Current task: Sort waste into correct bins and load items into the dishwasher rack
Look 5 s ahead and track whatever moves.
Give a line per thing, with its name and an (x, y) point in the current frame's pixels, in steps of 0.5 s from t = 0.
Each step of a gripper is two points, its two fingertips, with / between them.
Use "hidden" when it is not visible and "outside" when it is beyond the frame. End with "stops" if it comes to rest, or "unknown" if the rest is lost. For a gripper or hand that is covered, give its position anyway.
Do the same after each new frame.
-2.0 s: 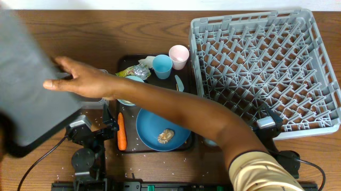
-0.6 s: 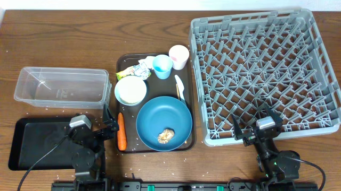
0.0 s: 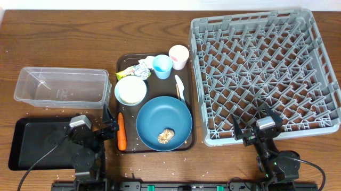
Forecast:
robot's left gripper: (80, 114)/(105, 106) (80, 114)/(105, 106) (80, 114)/(105, 106) (80, 114)/(105, 106) (80, 114)/(105, 106) (79, 114)/(105, 105) (83, 103)/(110, 98) (99, 65)/(125, 58) (122, 61)/(145, 55) (126, 49)/(153, 46) (129, 60)/(154, 58)
robot's right gripper: (233, 115)/(262, 105) (233, 115)/(262, 105) (233, 115)/(262, 105) (233, 115)/(262, 105) (233, 115)/(262, 105) (235, 112)/(265, 103) (239, 87)/(268, 83) (231, 59)/(259, 53) (239, 57)/(268, 56) (240, 57)/(269, 56) (240, 60)/(269, 60)

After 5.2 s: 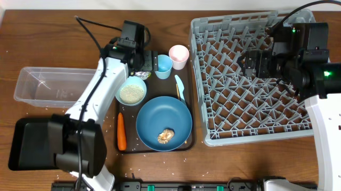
light blue cup: (163, 66) (162, 67) (160, 70) (164, 67) (172, 60) (190, 56) (191, 56) (191, 55) (190, 54) (219, 55) (275, 69)
robot's left gripper: (133, 63)/(154, 62) (143, 65)/(160, 66) (149, 72)/(155, 72) (149, 65)/(150, 65) (162, 59)/(163, 59) (186, 52)/(186, 52) (187, 53)/(187, 53) (187, 52)/(187, 53) (187, 52)/(187, 53) (185, 46)/(187, 54) (168, 52)/(183, 50)
robot's right gripper: (240, 60)/(269, 60) (238, 63)/(266, 64) (238, 63)/(266, 64) (238, 63)/(266, 64) (232, 58)/(258, 58) (212, 60)/(221, 44) (197, 67)/(199, 46) (197, 68)/(198, 48) (197, 64)/(198, 52) (218, 59)/(226, 49) (285, 78)/(300, 83)

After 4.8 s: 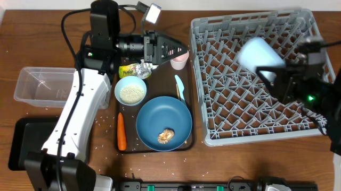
light blue cup: (260, 58) (296, 86) (286, 95) (275, 103) stops
pink cup: (179, 57) (179, 57) (179, 57) (179, 57) (179, 57) (179, 57) (178, 60) (178, 61) (178, 61) (174, 54) (168, 43)
robot's left gripper: (180, 43)/(187, 48) (150, 65)/(172, 62) (144, 64)/(168, 63) (143, 63)/(168, 62) (165, 51)/(177, 54) (165, 56)/(176, 58) (165, 60)/(172, 61) (167, 60)/(171, 60) (169, 60)/(170, 60) (168, 64)/(169, 64) (151, 38)/(152, 38)
robot's right gripper: (264, 70)/(279, 69) (297, 87)/(310, 95) (285, 95)/(297, 103) (280, 88)/(300, 101) (282, 69)/(303, 83) (280, 72)/(301, 87) (280, 72)/(301, 86) (280, 72)/(301, 86) (280, 72)/(301, 86) (269, 72)/(291, 80) (232, 57)/(246, 47)

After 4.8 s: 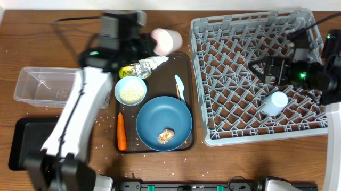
pink cup: (167, 41) (170, 45) (172, 49) (175, 52) (174, 53) (173, 54) (172, 54) (174, 46) (212, 56) (251, 66) (281, 74)
robot's left gripper: (154, 41)/(155, 41) (164, 46)/(164, 46) (166, 53)/(166, 52) (165, 55)/(165, 55) (165, 55)/(165, 54) (165, 56)/(165, 56) (165, 56)/(165, 55) (164, 49)/(164, 48) (163, 46)/(165, 46) (163, 45)/(166, 43) (163, 45)/(166, 43)
robot's right gripper: (247, 63)/(266, 61) (205, 72)/(212, 55) (197, 73)/(204, 50) (188, 67)/(194, 41) (186, 73)/(186, 43) (180, 75)/(179, 47) (179, 68)/(179, 47) (183, 58)/(188, 41) (265, 52)/(278, 52) (285, 70)/(298, 78) (279, 71)/(291, 79)

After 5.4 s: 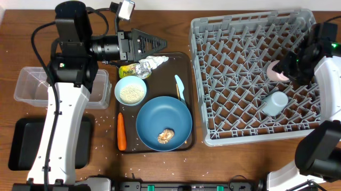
pink cup: (279, 71) (276, 73) (273, 75) (272, 80) stops
small light blue bowl: (131, 91) (131, 91) (131, 91) (131, 91) (131, 91) (131, 91) (131, 91) (130, 91) (129, 91) (128, 90) (116, 88)
white rice: (131, 94) (131, 94) (131, 94) (131, 94) (131, 94) hidden (131, 94) (131, 94) (130, 94) (128, 94) (117, 92)
robot's left gripper: (163, 45)/(166, 43) (163, 45)/(166, 43) (163, 45)/(166, 43) (160, 53)/(167, 50) (134, 97)/(153, 94) (132, 91)/(149, 89) (137, 86)/(149, 85) (139, 89)/(147, 89) (143, 89)/(146, 89) (143, 92)/(144, 92) (138, 74)/(138, 74)
robot's right gripper: (276, 69)/(288, 76) (271, 69)/(283, 75) (268, 70)/(287, 81) (265, 59)/(284, 69) (260, 49)/(286, 57) (258, 50)/(282, 58) stops

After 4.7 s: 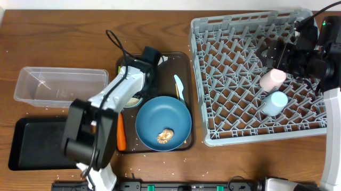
small light blue bowl: (128, 93) (108, 85) (65, 115) (49, 128) (51, 130) (58, 128) (64, 125) (112, 83) (170, 31) (204, 38) (210, 41)
white rice: (129, 96) (109, 89) (67, 121) (60, 146) (63, 151) (64, 152) (63, 152) (62, 152) stops
robot's left gripper: (144, 92)/(145, 92) (117, 76)/(118, 76) (61, 100)/(61, 100) (46, 123)/(46, 123) (50, 125)/(50, 125) (52, 125)/(52, 125) (59, 122)/(59, 122) (89, 70)/(89, 70) (178, 30)/(179, 31) (211, 40)/(211, 40) (217, 40)/(218, 40)
robot's right gripper: (258, 52)/(280, 59) (258, 52)/(281, 59) (258, 51)/(281, 58) (259, 45)/(282, 54) (259, 44)/(282, 54) (259, 44)/(282, 54) (258, 44)/(282, 54) (259, 42)/(283, 52) (290, 42)/(317, 56) (290, 43)/(317, 58) (285, 51)/(311, 65)

